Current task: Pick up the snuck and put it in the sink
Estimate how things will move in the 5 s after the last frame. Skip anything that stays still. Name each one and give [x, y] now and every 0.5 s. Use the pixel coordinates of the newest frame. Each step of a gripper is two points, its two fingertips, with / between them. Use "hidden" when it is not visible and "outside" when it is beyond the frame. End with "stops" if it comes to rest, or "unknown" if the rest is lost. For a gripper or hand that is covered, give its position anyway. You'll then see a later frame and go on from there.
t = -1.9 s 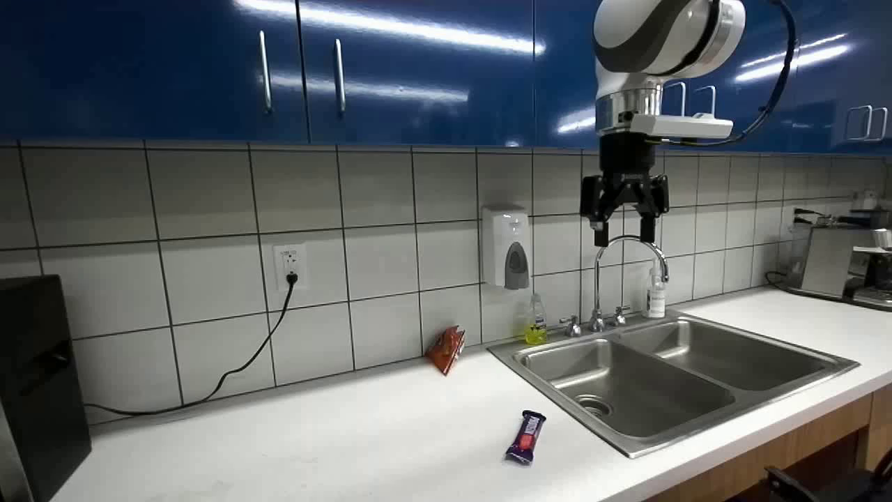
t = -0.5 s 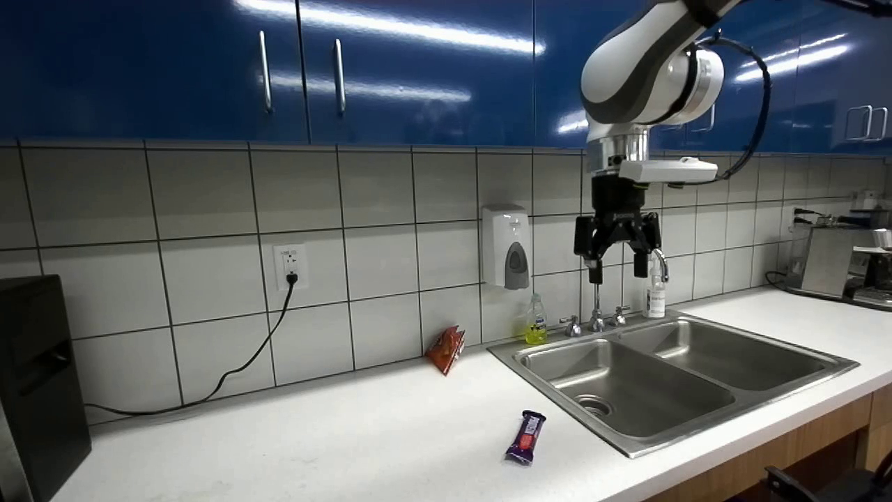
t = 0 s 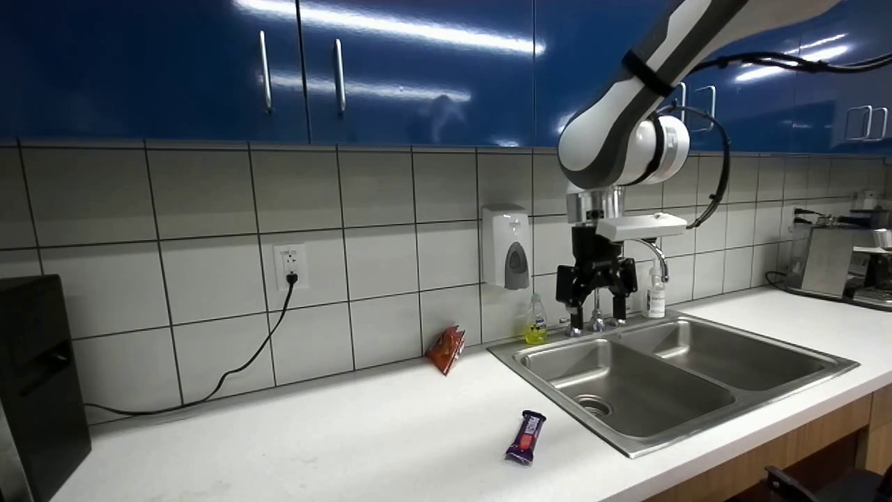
gripper: [617, 317]/[580, 327] [597, 357]/[562, 370] [578, 381]/[545, 396] [562, 405]/[530, 422] [557, 408]/[525, 424] [559, 410]/[525, 425] [563, 413]/[522, 423] [563, 412]/[519, 418] [561, 417]/[517, 421] [553, 423]/[510, 427] [548, 425]/[506, 428]

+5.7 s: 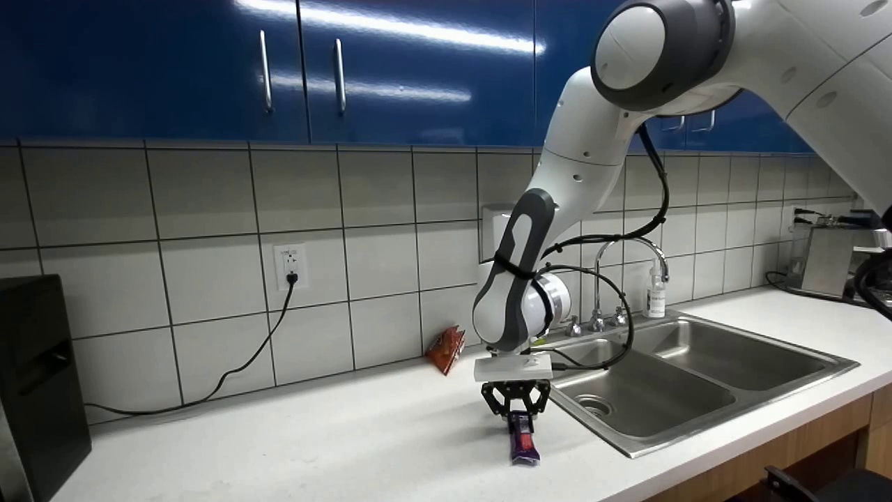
purple snack bar: [523, 438] [522, 426] [522, 414] [522, 403] [527, 397] [538, 395] [556, 396] [568, 393] [578, 390] [596, 388] [615, 381]
gripper: [531, 428]/[513, 430] [531, 428]/[513, 429] [529, 414]/[512, 416] [529, 396]/[512, 397] [533, 389]/[516, 391] [538, 384]/[521, 388] [548, 385]/[534, 392] [555, 383]/[542, 390] [566, 380]/[553, 387] [585, 377]/[572, 383] [605, 373]/[591, 377]

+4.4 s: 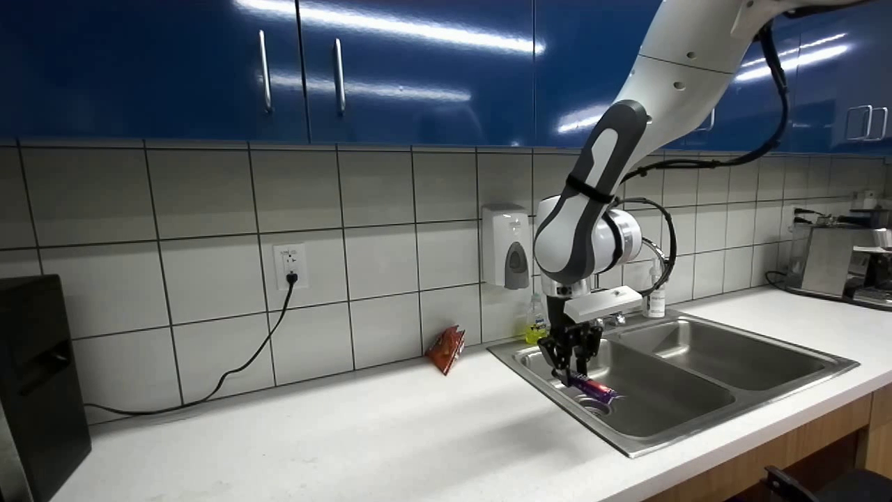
purple snack bar: [592, 389] [612, 383] [627, 378] [642, 373] [642, 371] [639, 370] [634, 371] [624, 386] [616, 396] hidden hidden
gripper: [581, 378]/[567, 384] [601, 373]/[588, 378] [620, 370]/[605, 374] [638, 368]/[622, 371] [646, 362]/[630, 364] [642, 360]/[626, 362] [634, 365]/[619, 367] [624, 377]/[611, 379] [617, 395]/[603, 398] [613, 413]/[600, 416] [612, 424]/[599, 427]

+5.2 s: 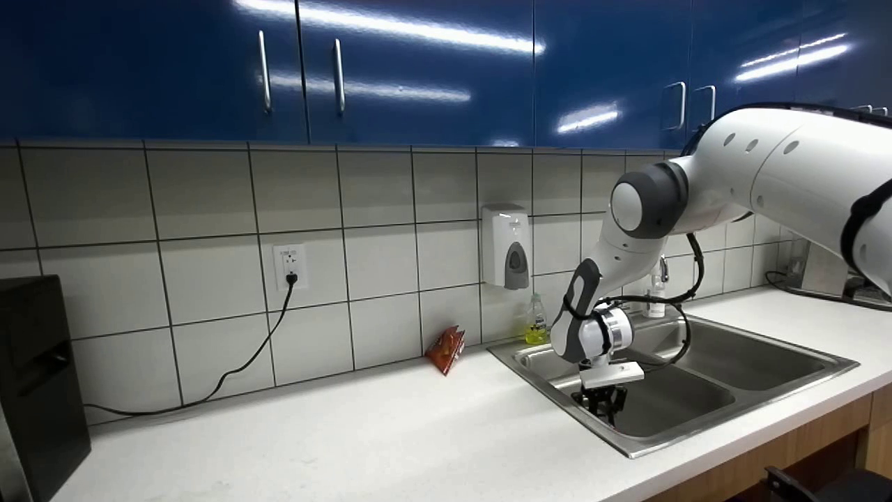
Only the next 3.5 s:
gripper: [612, 426]/[599, 429] [615, 419]/[590, 425] [608, 386]/[577, 392] [607, 360]/[575, 366] [609, 357]/[576, 365] [602, 367]/[571, 381] [605, 379]/[574, 397] [607, 381]/[576, 399]

